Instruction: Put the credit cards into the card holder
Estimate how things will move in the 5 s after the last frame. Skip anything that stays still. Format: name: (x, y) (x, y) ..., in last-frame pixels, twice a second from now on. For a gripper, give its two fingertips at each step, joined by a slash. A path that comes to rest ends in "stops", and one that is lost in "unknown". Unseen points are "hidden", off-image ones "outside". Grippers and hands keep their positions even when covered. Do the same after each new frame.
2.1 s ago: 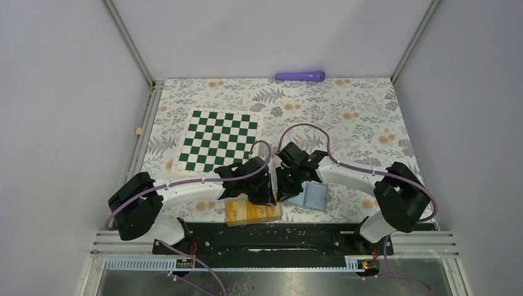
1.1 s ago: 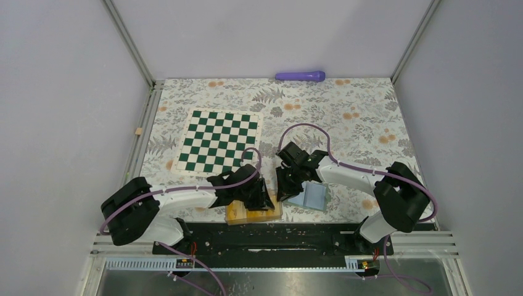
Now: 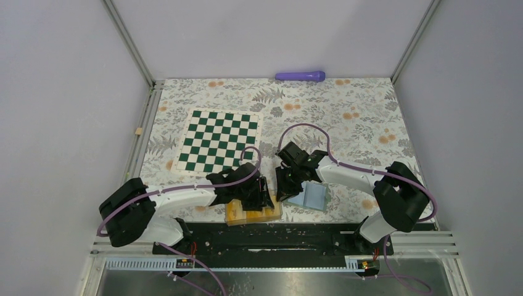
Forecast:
robot's left gripper: (262, 208)/(273, 206) (267, 208)/(277, 206) (274, 204)/(281, 202) (254, 209)/(266, 208) (253, 208)/(265, 207) (259, 207)/(269, 206) (272, 206)/(279, 205) (262, 208)/(273, 206) (275, 206)/(282, 205) (271, 200)/(279, 199) (249, 198)/(261, 197)

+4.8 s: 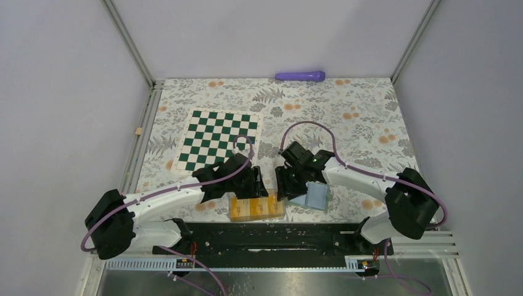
clear plastic card box: (257, 206) (257, 206) (257, 206) (256, 205) (255, 202) (255, 200) (255, 200) (254, 200) stops
robot's left gripper: (257, 195)/(267, 194) (251, 203)/(265, 202) (262, 205)/(272, 205) (268, 204)/(276, 204) (267, 203)/(272, 203) (267, 201)/(269, 201) (275, 197)/(277, 197) (276, 199)/(278, 199) (270, 202)/(271, 202) (263, 204)/(269, 204) (261, 200)/(270, 199)
robot's right gripper: (278, 199)/(288, 198) (277, 198)/(290, 196) (282, 202)/(289, 202) (276, 201)/(282, 203) (276, 202)/(281, 205) (276, 202)/(280, 205) (275, 200)/(279, 203) (277, 201)/(281, 204) (274, 198)/(278, 201) stops

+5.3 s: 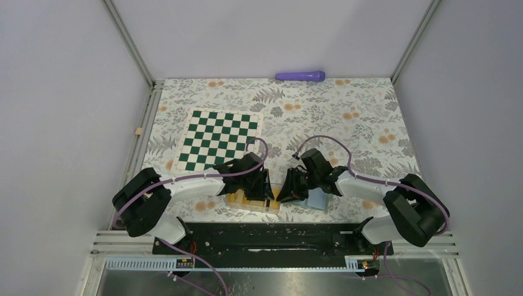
gold credit card with black stripe: (272, 200) (274, 199) (275, 199) (275, 199) (276, 198) (276, 198) (274, 196) (274, 189) (276, 181) stops
robot's left gripper: (266, 199)/(273, 198) (267, 200)/(269, 199) (268, 198)/(270, 198) (268, 199)/(270, 199) (275, 200)/(277, 199) (275, 201)/(277, 201) (274, 203)/(274, 203) (268, 185)/(268, 185) (274, 186)/(274, 186) stops
robot's right gripper: (277, 199)/(280, 201) (278, 200)/(281, 201) (278, 200)/(281, 201) (279, 201)/(281, 202) (279, 201)/(281, 201) (279, 201)/(281, 201) (278, 195)/(284, 197) (281, 185)/(288, 187) (276, 184)/(279, 185) (281, 180)/(284, 182) (279, 181)/(279, 181)

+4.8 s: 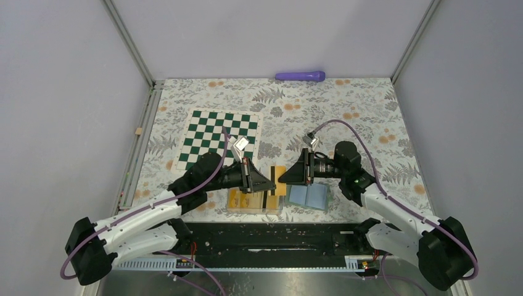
clear plastic card box: (255, 200) (255, 200) (253, 199) (246, 199) stops
gold credit card with black stripe: (279, 181) (283, 186) (306, 186) (312, 190) (314, 189) (311, 189) (312, 189) (311, 190) (309, 194) (305, 194) (305, 194)
robot's left gripper: (276, 185)/(276, 185) (274, 189)/(281, 188) (292, 181)/(299, 181) (290, 192)/(291, 192) stops
robot's right gripper: (278, 179)/(279, 180) (282, 185)/(282, 185) (313, 188)/(313, 188) (315, 191)/(315, 191) (313, 188)/(313, 188) (309, 187)/(309, 187) (312, 188)/(312, 188) (309, 188)/(309, 188) (309, 195)/(309, 195) (304, 194)/(304, 194) (303, 192)/(307, 195)

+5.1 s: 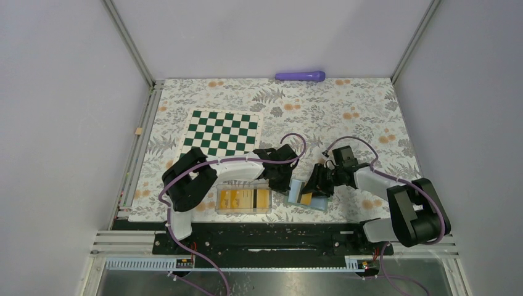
gold credit card with black stripe: (306, 195) (300, 193) (301, 195) (306, 202) (305, 202) (298, 198) (285, 194) (278, 199) stops
green card holder with blue sleeves: (308, 195) (308, 195) (308, 196) (314, 200) (313, 200) (307, 197) (294, 195) (286, 201) stops
robot's left gripper: (287, 194)/(287, 194) (287, 194)/(287, 194) (276, 191)/(287, 192) (286, 193)/(297, 192) (293, 198)/(299, 196) (292, 194)/(293, 193) (279, 189)/(279, 189) (272, 194)/(273, 194) stops
robot's right gripper: (302, 192)/(308, 195) (291, 193)/(300, 196) (293, 196)/(306, 200) (300, 200)/(315, 203) (297, 200)/(311, 204) (300, 195)/(314, 199) (304, 189)/(321, 188) (300, 197)/(307, 195) (304, 202)/(308, 201) (307, 208)/(316, 205) (310, 206)/(312, 205)

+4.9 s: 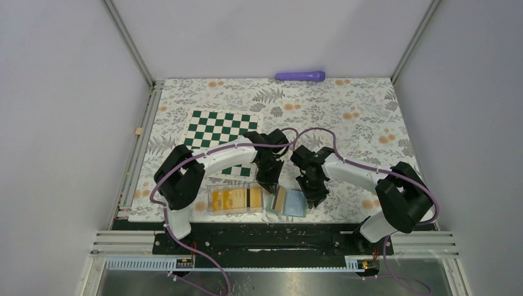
green card holder with blue sleeves: (287, 201) (290, 203) (297, 203) stops
robot's left gripper: (274, 193)/(275, 193) (278, 197)/(285, 197) (292, 196)/(300, 194) (299, 197)/(308, 193) (292, 200)/(294, 200) (291, 202)/(292, 202) (290, 202)/(292, 202) (291, 203)/(293, 203) (291, 203)/(294, 203) (285, 201)/(292, 200) (289, 199)/(295, 197)
robot's right gripper: (310, 207)/(314, 206) (312, 205)/(312, 205) (311, 205)/(311, 205) (309, 203)/(309, 203) (308, 202)/(308, 202) (306, 202)/(306, 202) (313, 201)/(313, 201) (304, 202)/(304, 202) (295, 200)/(304, 203) stops

